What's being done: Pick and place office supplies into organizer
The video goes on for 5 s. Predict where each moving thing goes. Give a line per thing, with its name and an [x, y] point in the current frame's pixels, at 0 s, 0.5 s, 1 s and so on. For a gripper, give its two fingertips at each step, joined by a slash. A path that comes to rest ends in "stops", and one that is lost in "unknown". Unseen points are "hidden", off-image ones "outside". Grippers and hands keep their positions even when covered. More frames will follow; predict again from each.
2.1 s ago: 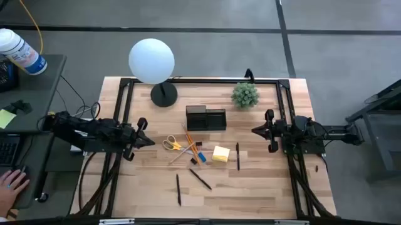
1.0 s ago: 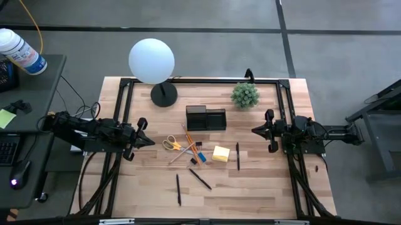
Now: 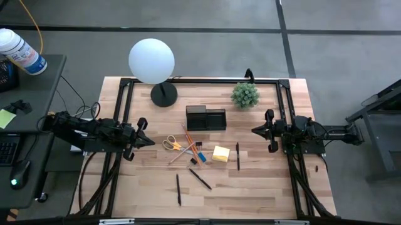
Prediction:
robot's left gripper: [155, 144]/[155, 144] [155, 144]/[155, 144] [155, 144]/[155, 144] [155, 136]/[155, 136] [155, 128]/[155, 128] [156, 122]/[156, 122] [162, 118]/[162, 118] [169, 116]/[169, 116] [170, 117]/[170, 117] stops
robot's right gripper: [251, 131]/[251, 130] [251, 131]/[251, 130] [251, 131]/[251, 130] [253, 128]/[253, 127] [255, 121]/[255, 120] [252, 116]/[252, 115] [247, 118]/[248, 115] [236, 131]/[240, 125] [237, 138]/[244, 135] [237, 144]/[244, 141] [235, 145]/[240, 143]

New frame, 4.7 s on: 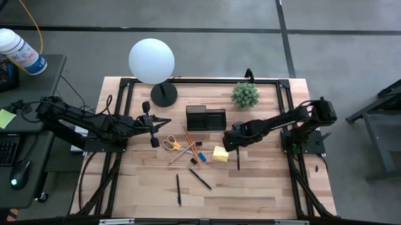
black pen: [238, 156] [238, 156] [238, 156] [241, 156] [243, 156] [244, 156] [242, 156] [230, 140] [215, 120] [202, 109] [198, 109]
robot's right gripper: [234, 145]/[241, 143] [236, 144]/[239, 143] [235, 144]/[240, 142] [235, 147]/[240, 146] [237, 147]/[238, 146] [237, 146]/[238, 146] [235, 145]/[236, 145] [228, 140]/[229, 140] [212, 110]/[213, 109] [195, 94]/[196, 93] [192, 94]/[194, 92]

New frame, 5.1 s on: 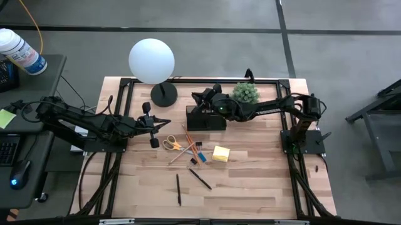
robot's left gripper: [171, 121]/[171, 121] [171, 121]/[171, 121] [171, 122]/[171, 122] [171, 135]/[171, 135] [170, 141]/[170, 141] [169, 143]/[169, 143] [169, 144]/[169, 144] [170, 141]/[170, 141] stops
robot's right gripper: [192, 95]/[193, 94] [191, 98]/[194, 95] [192, 102]/[195, 98] [199, 139]/[199, 134] [203, 160]/[202, 154] [210, 176]/[211, 171] [215, 190]/[215, 185] [214, 198]/[215, 193] [208, 193]/[209, 189] [202, 194]/[204, 190] [204, 189]/[206, 184]

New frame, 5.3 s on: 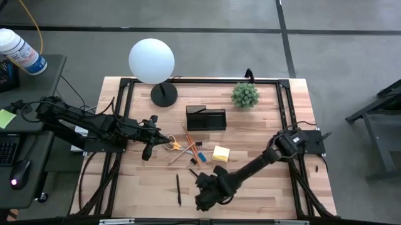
black pen: [200, 179] [200, 179] [200, 179] [200, 179] [200, 179] [200, 179] [200, 176] [201, 173] [198, 150] [195, 128] [197, 106]
robot's right gripper: [205, 188]/[207, 184] [207, 186]/[210, 182] [207, 186]/[210, 182] [205, 187]/[208, 183] [206, 186]/[208, 184] [207, 186]/[208, 184] [208, 184]/[208, 183] [210, 176]/[210, 175] [207, 154]/[207, 153] [205, 127]/[205, 126] [206, 104]/[206, 104]

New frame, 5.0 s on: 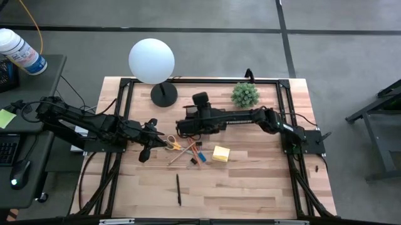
robot's left gripper: [167, 145]/[167, 146] [167, 145]/[167, 145] [165, 146]/[165, 146] [164, 146]/[164, 146] [164, 146]/[164, 146] [164, 146]/[164, 146] [164, 146]/[164, 146] [164, 146]/[164, 146] [163, 153]/[163, 153] [165, 166]/[165, 166] [169, 193]/[169, 193]
robot's right gripper: [206, 104]/[206, 104] [210, 95]/[210, 94] [210, 104]/[209, 104] [210, 105]/[209, 104] [209, 106]/[208, 104] [208, 106]/[206, 103] [207, 113]/[206, 111] [206, 139]/[206, 137] [212, 167]/[212, 167] [215, 177]/[215, 177] [217, 185]/[218, 185]

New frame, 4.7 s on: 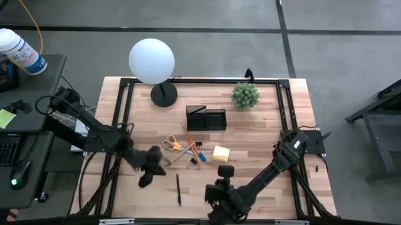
robot's left gripper: [165, 176]/[165, 176] [173, 197]/[173, 197] [178, 193]/[178, 193] [184, 190]/[180, 193] [183, 190]/[179, 192] [182, 180]/[178, 181] [179, 180]/[175, 182] [180, 184]/[176, 185] [181, 185]/[177, 186] stops

